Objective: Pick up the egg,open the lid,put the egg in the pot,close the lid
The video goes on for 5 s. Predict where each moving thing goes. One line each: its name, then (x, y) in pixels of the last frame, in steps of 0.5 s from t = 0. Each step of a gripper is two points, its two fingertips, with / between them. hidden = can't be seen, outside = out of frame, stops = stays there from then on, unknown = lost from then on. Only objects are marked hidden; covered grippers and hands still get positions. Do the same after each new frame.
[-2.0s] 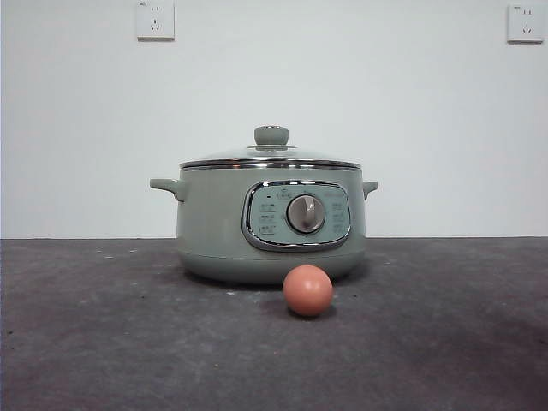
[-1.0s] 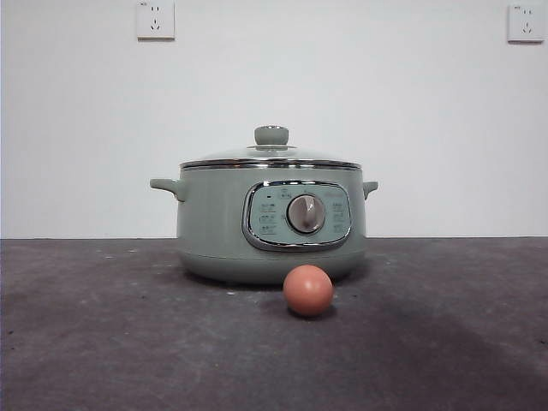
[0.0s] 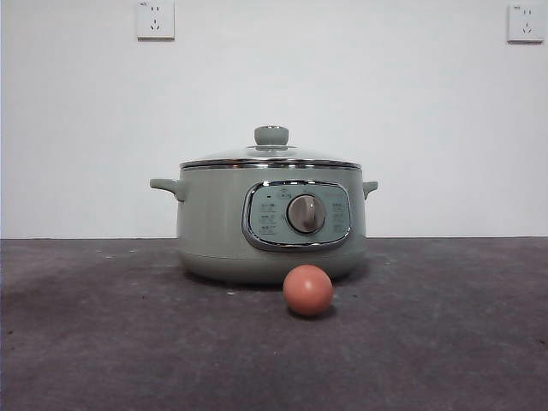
left gripper: outside outside outside outside outside outside outside outside (241, 105)/(281, 88) (253, 140)/(296, 136) (263, 144)/(293, 142)
right gripper: outside outside outside outside (401, 0)/(466, 57) (325, 99)/(399, 142) (276, 209)/(359, 232) (276, 204)/(360, 228) stops

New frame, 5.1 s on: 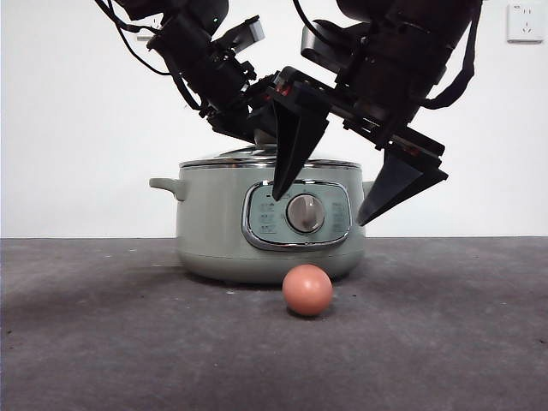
brown egg: (307, 290) (307, 290) (307, 290) (307, 290) (309, 270) (310, 147) (291, 53) (271, 125) hidden hidden hidden
glass lid with green knob: (271, 152) (247, 119) (180, 3) hidden hidden hidden hidden hidden hidden hidden hidden
left gripper: (265, 144)/(292, 142) (257, 134)/(284, 131) outside outside outside outside outside outside outside outside outside
right gripper: (277, 200)/(360, 225) (277, 201)/(359, 225) (275, 217)/(359, 238) (272, 282)/(350, 293) (284, 284)/(332, 290) (282, 152)/(329, 171) (266, 54)/(306, 78) (254, 136)/(284, 143) (256, 205)/(285, 209) (254, 220)/(287, 224) (244, 186)/(293, 195)

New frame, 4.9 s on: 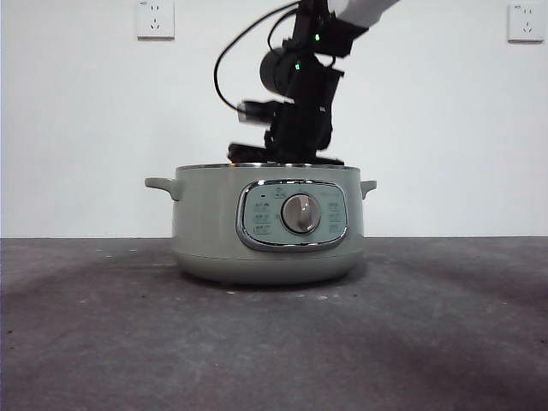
glass lid with green knob: hidden hidden hidden (143, 0) (188, 22) (239, 75) (257, 129) (264, 149) stops
left gripper: outside outside outside outside outside (228, 53)/(264, 47) (252, 116)/(283, 113) (261, 140)/(290, 138) (262, 142)/(292, 140) stops
right gripper: (242, 211)/(293, 218) (253, 15)/(295, 33) outside outside outside outside outside outside outside outside outside

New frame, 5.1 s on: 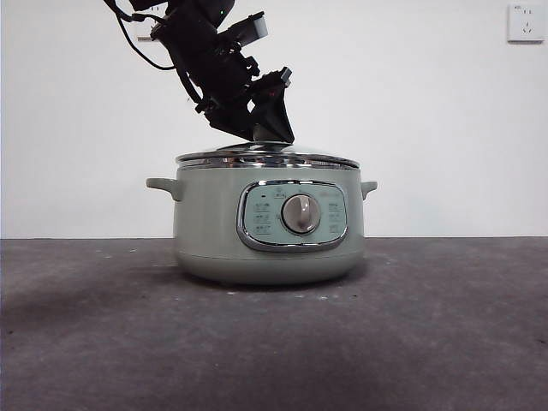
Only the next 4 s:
left gripper: (264, 143)/(294, 141) (262, 142)/(292, 140) (265, 137)/(295, 135) (266, 138)/(296, 136) (266, 138)/(296, 136) (265, 141)/(296, 139) (261, 144)/(296, 143) (242, 122)/(290, 114) (201, 45)/(252, 9)

